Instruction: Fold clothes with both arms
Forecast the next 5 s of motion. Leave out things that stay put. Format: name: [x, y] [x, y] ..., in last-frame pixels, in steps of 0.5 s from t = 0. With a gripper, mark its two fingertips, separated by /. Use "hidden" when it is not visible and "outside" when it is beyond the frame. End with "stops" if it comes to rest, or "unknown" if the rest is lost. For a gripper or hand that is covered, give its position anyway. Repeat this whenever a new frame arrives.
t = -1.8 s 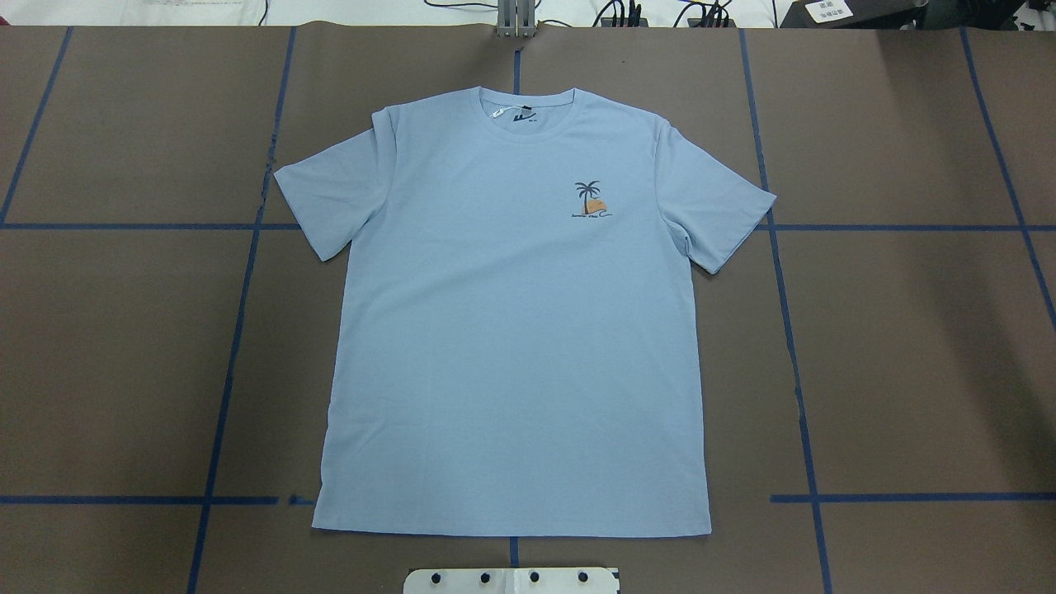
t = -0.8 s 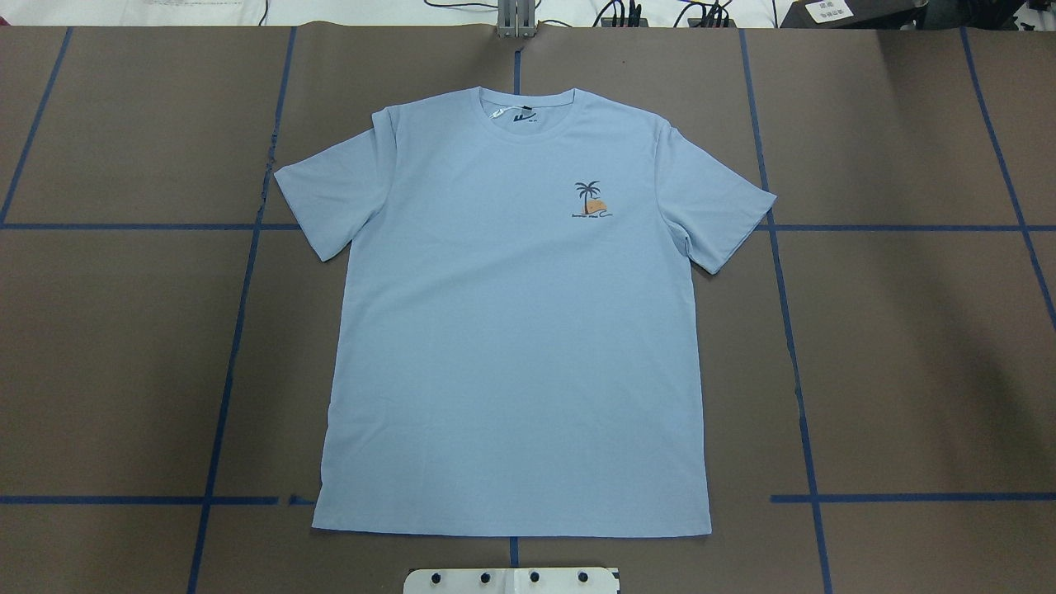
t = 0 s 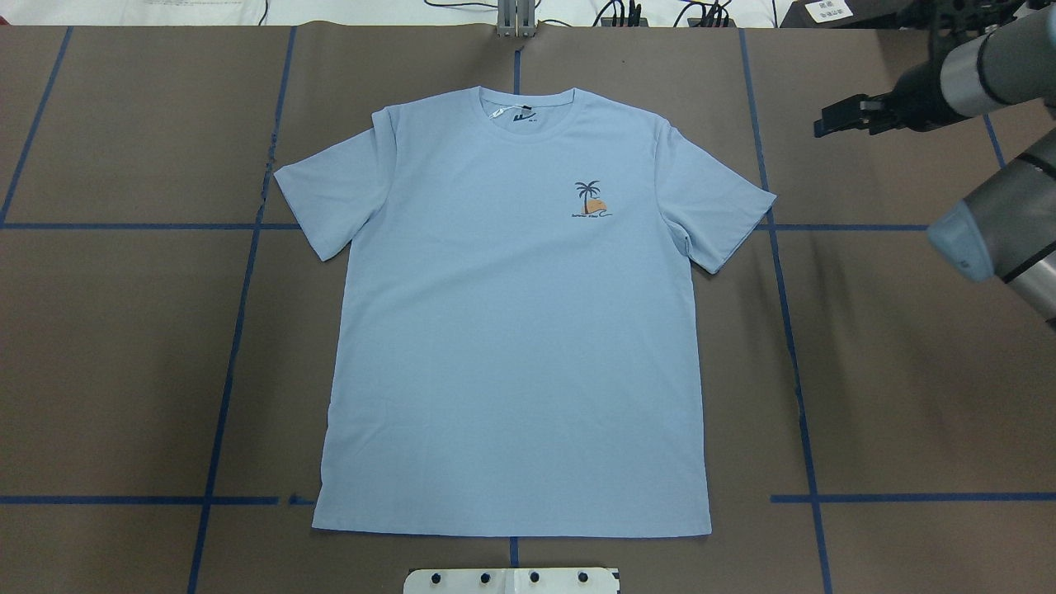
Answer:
robot's right gripper: [812, 134]/[862, 131] [752, 176]/[796, 173] [754, 194]/[791, 191] [754, 196]/[785, 193] [748, 196]/[776, 194] [748, 196]/[766, 195] [746, 184]/[747, 184] [677, 158]/[678, 158] [595, 156]/[596, 156] [572, 170]/[580, 171] [573, 110]/[626, 114]

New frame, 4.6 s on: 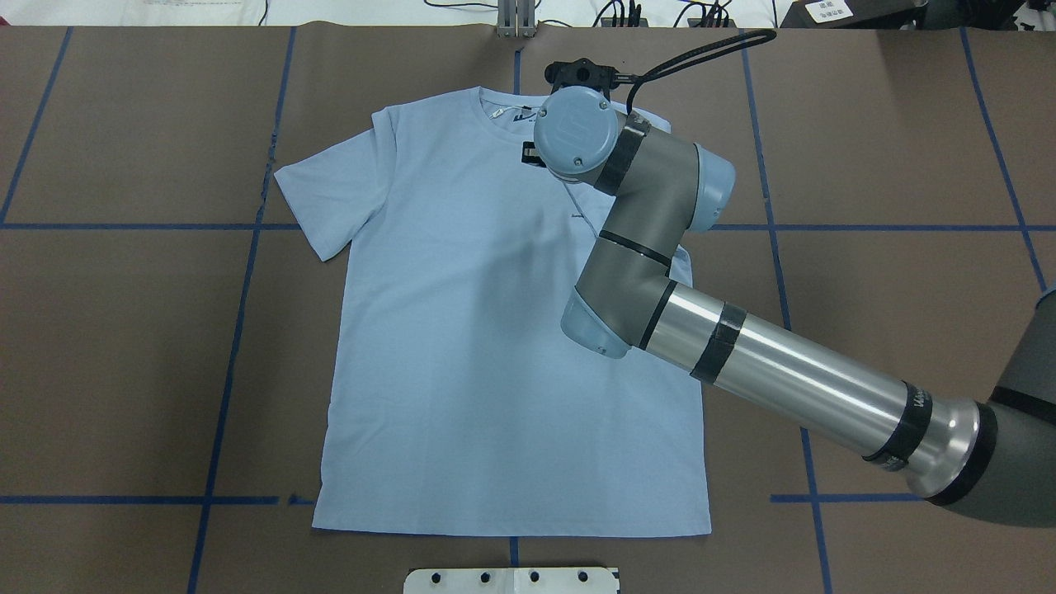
robot's left gripper: outside outside outside/[48, 74] [164, 107]/[202, 105] [266, 154]/[297, 150] [271, 164]/[302, 161] [269, 168]/[298, 165] [270, 170]/[297, 167] [275, 175]/[300, 172] [280, 176]/[299, 174] [301, 166]/[302, 166]
robot's right gripper: [563, 161]/[585, 163] [599, 84]/[664, 86] [780, 37]/[846, 27] [929, 25]/[991, 12] [943, 28]/[1005, 14] stops

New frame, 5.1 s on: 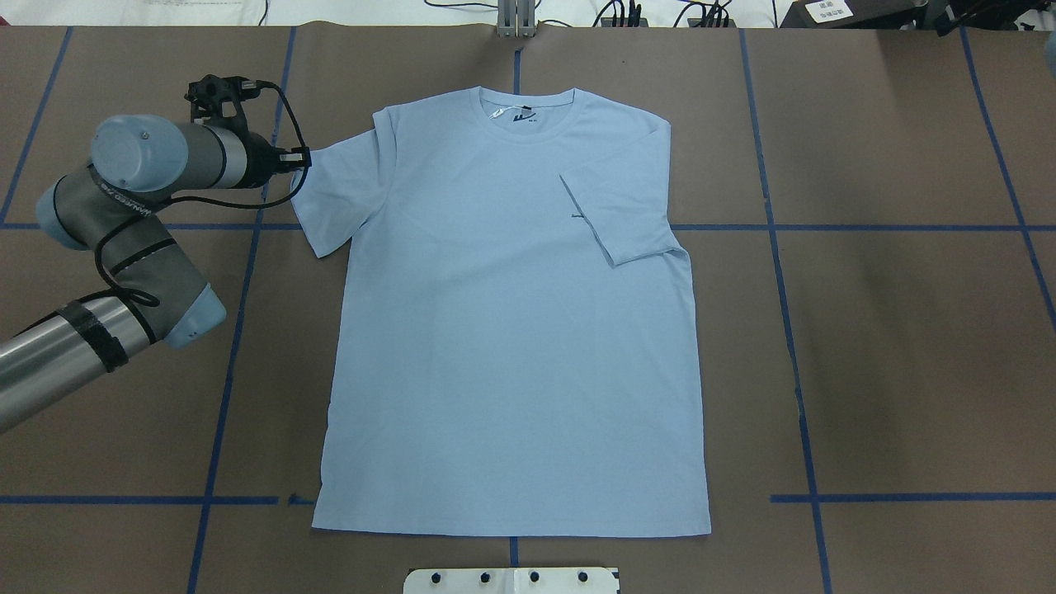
robot's left gripper: [304, 163]/[305, 163] [364, 153]/[365, 153] [418, 162]/[419, 162] [435, 169]/[436, 168] [427, 177]/[461, 172] [386, 197]/[447, 194] [362, 247]/[423, 246] [334, 366]/[396, 360] [334, 462]/[383, 452] [314, 489]/[361, 479] [310, 504]/[357, 496]
robot's right gripper: [940, 30]/[1002, 17] [938, 30]/[1000, 16] [936, 31]/[998, 17] [935, 32]/[996, 18] [920, 45]/[981, 30] [851, 94]/[914, 85] [706, 225]/[776, 231] [663, 395]/[735, 410] [668, 469]/[737, 482] [671, 478]/[739, 490] [671, 478]/[739, 491]

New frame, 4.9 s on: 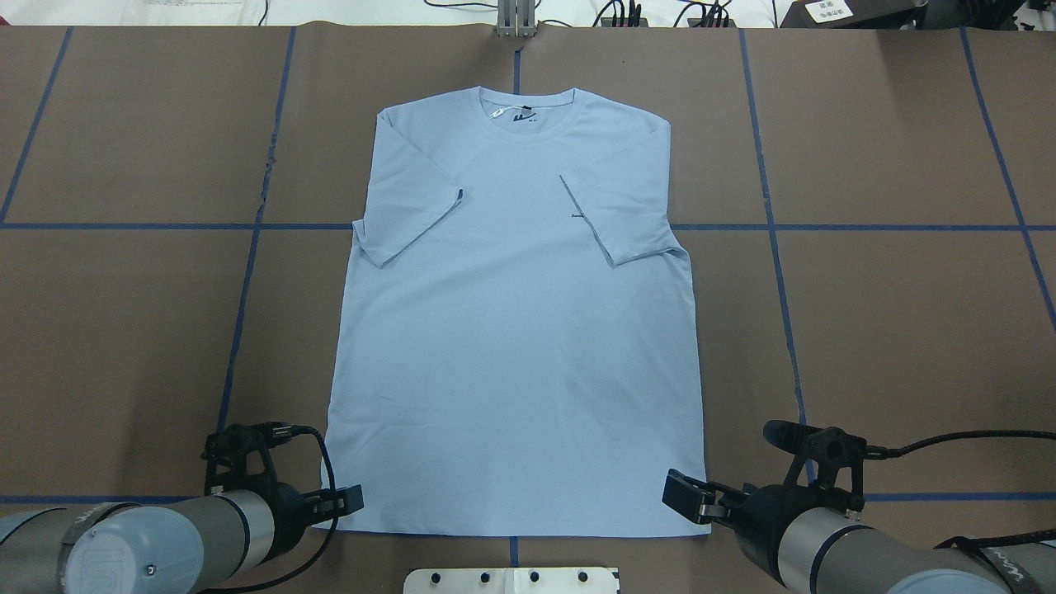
robot's left gripper: [310, 502]/[357, 493] [313, 507]/[354, 500] [322, 510]/[348, 506] [335, 508]/[336, 508] [343, 506]/[344, 506] [349, 504]/[349, 504] stops
robot's right gripper: [671, 478]/[739, 491] [670, 479]/[739, 492] [670, 481]/[739, 493] [671, 481]/[737, 494] [686, 496]/[721, 509] [694, 509]/[730, 522] [691, 518]/[726, 530] [681, 519]/[715, 531] [686, 517]/[718, 527] [699, 515]/[706, 518] [708, 503]/[709, 504]

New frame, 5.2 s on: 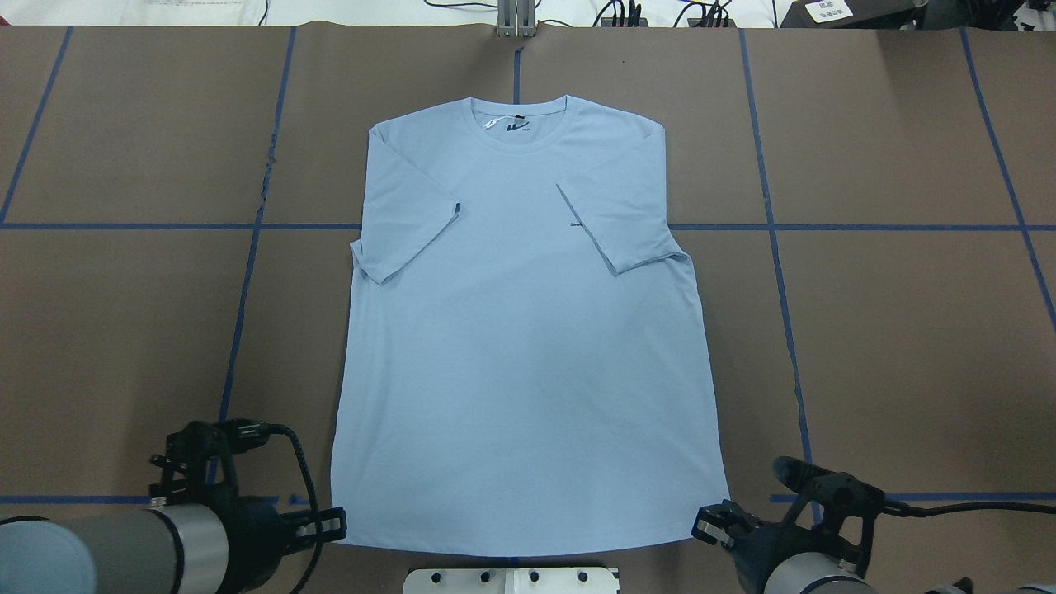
light blue t-shirt: [525, 337] [498, 394] [491, 325] [484, 294] [488, 286] stops
robot's left gripper: [343, 518]/[343, 518] [278, 542]/[279, 542] [287, 349]/[288, 349] [271, 219]/[272, 219] [311, 183]/[311, 183] [333, 179]/[334, 179] [331, 184]/[339, 184] [310, 188]/[359, 193] [295, 294]/[354, 300] [313, 356]/[358, 354] [312, 362]/[352, 360]
robot's right gripper: [722, 508]/[723, 509] [733, 503]/[735, 504] [680, 370]/[682, 370] [660, 249]/[662, 250] [661, 197]/[662, 197] [644, 193]/[645, 194] [648, 196]/[649, 197] [621, 178]/[668, 188] [614, 174]/[674, 184] stops

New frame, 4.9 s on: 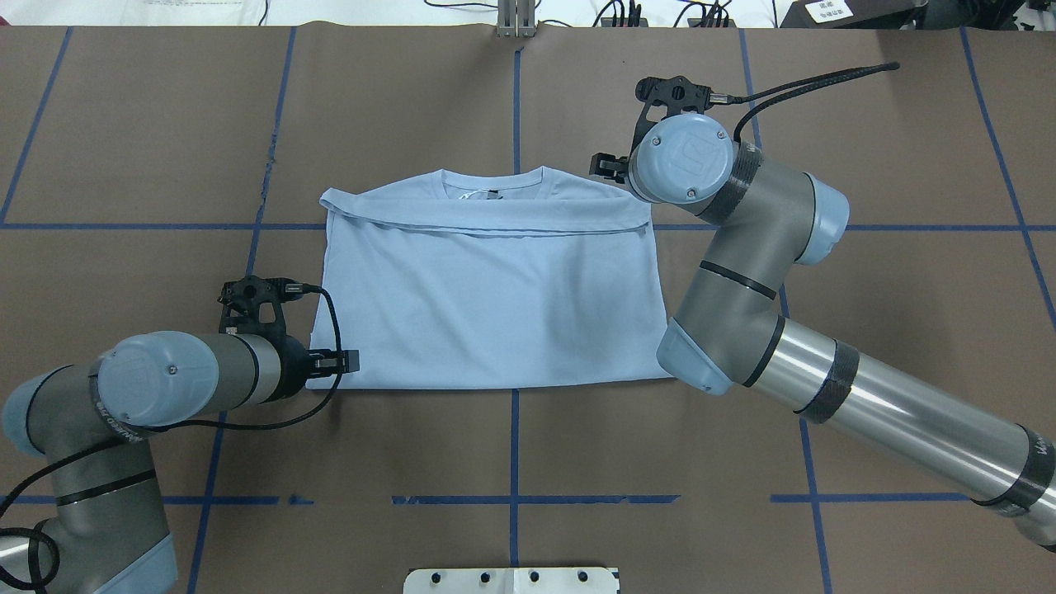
light blue t-shirt: [488, 284] [488, 284] [488, 284] [482, 280] [470, 272] [447, 261] [408, 223] [375, 196] stops
robot's left gripper: [313, 362]/[354, 359] [299, 367]/[340, 365] [307, 370]/[339, 369] [316, 373]/[336, 372] [314, 356]/[315, 356] [252, 242]/[253, 242] [255, 121]/[256, 121] [238, 67]/[241, 68] [224, 78]/[271, 94] [219, 85]/[274, 101] [220, 87]/[275, 103]
robot's right gripper: [612, 173]/[672, 184] [613, 174]/[672, 184] [613, 174]/[673, 185] [613, 175]/[673, 185] [613, 176]/[672, 186] [612, 175]/[671, 186] [608, 172]/[668, 183] [584, 178]/[644, 193] [504, 172]/[557, 193] [473, 186]/[519, 204] [475, 202]/[516, 216]

